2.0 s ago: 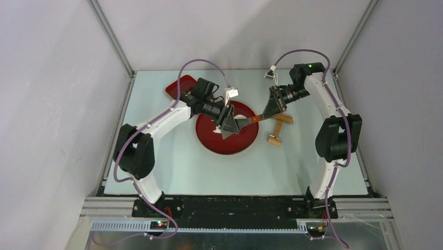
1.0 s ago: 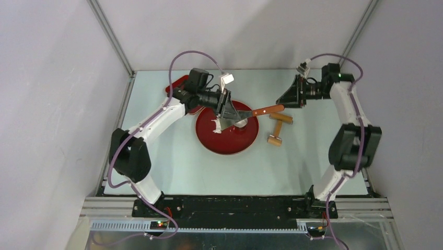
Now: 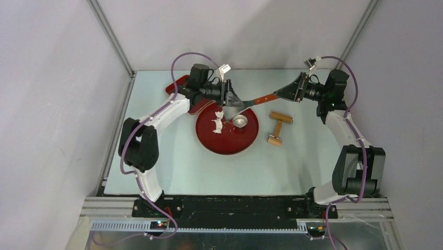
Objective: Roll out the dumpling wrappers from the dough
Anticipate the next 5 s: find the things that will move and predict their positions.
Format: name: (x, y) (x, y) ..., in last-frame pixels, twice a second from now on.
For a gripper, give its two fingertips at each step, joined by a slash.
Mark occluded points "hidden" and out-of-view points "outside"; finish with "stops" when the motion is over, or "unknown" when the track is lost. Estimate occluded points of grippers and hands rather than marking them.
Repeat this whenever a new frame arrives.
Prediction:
right gripper: (273, 93)/(278, 97) (257, 94)/(259, 99) (258, 94)/(261, 98) (260, 93)/(262, 98) (264, 90)/(267, 96) stops

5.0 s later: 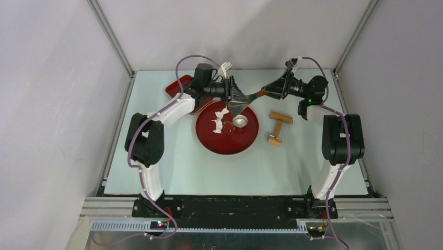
left gripper: (249, 100)/(247, 103) (249, 101)/(247, 104) (250, 101)/(248, 104) (249, 101)/(247, 104) (249, 102)/(247, 104) (249, 102)/(247, 104) (249, 102)/(247, 105) (250, 104)/(248, 107) (250, 104)/(248, 107) (246, 100)/(240, 104) (242, 95)/(232, 101)

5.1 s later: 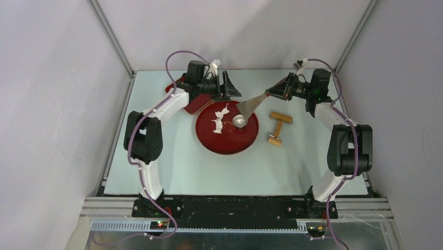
metal spatula with wooden handle: (264, 97) (280, 93) (286, 91) (286, 91) (282, 96) (276, 102) (269, 104) (262, 106) stops
metal ring cutter: (240, 122) (240, 122) (240, 121) (239, 120) (238, 117) (239, 116) (244, 112) stops
round white dough wrapper: (240, 122) (240, 122) (240, 122) (239, 121) (239, 119) (240, 117) (244, 113) stops
left gripper: (242, 95)/(231, 100) (237, 109)/(229, 111) (235, 117)/(230, 118) (236, 119)/(232, 120) (235, 118)/(232, 121) (237, 117)/(233, 119) (241, 113)/(238, 115) stops
right gripper: (265, 91)/(268, 95) (281, 88)/(284, 92) (288, 86)/(290, 91) (287, 87)/(290, 91) (283, 92)/(285, 96) (276, 97)/(279, 102) (270, 100)/(273, 104) (264, 101)/(267, 106) stops

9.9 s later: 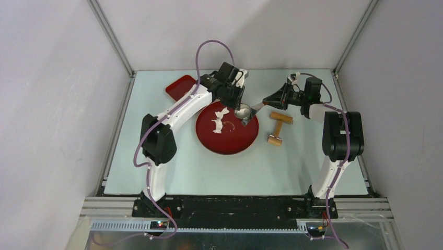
metal spatula with wooden handle: (262, 104) (263, 103) (264, 101) (265, 101) (265, 102) (267, 100) (269, 98) (265, 103) (264, 104) (268, 100) (268, 100)
metal ring cutter: (242, 111) (242, 108) (242, 105) (240, 104) (239, 103) (240, 103) (242, 104) (243, 106) (243, 108) (242, 106) (241, 104)
right gripper: (263, 99)/(266, 105) (264, 98)/(267, 103) (265, 97)/(268, 102) (265, 97)/(268, 102) (266, 97)/(269, 102) (268, 95)/(271, 101) (270, 93)/(273, 99) (266, 98)/(269, 103) (265, 99)/(268, 105) (269, 96)/(272, 101) (269, 95)/(272, 100)

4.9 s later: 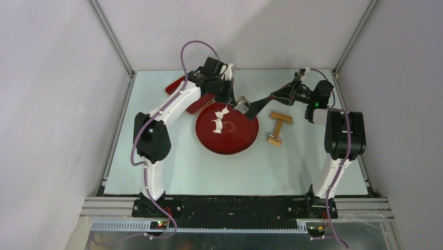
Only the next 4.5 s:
metal spatula with wooden handle: (269, 98) (265, 104) (264, 105) (266, 104) (266, 104) (268, 102) (268, 100) (261, 89) (248, 78) (240, 81)
metal ring cutter: (242, 104) (241, 105) (242, 106) (244, 109) (243, 105) (243, 103) (237, 99) (204, 87) (191, 87) (185, 95)
round white dough wrapper: (242, 106) (242, 107) (242, 108) (244, 109) (243, 107) (244, 106) (241, 108) (236, 98) (221, 93) (212, 111)
left gripper: (237, 104)/(233, 106) (236, 104)/(233, 105) (237, 105)/(234, 106) (239, 106)/(235, 108) (239, 104)/(236, 105) (238, 102)/(235, 103) (232, 97)/(229, 99) (200, 87)/(197, 89) (186, 86)/(183, 88) (180, 93)/(176, 95)
right gripper: (270, 93)/(273, 99) (266, 99)/(269, 105) (266, 101)/(268, 106) (268, 99)/(271, 104) (268, 99)/(270, 104) (269, 97)/(272, 102) (268, 95)/(271, 101) (262, 84)/(265, 89) (249, 73)/(252, 78) (240, 76)/(244, 80)

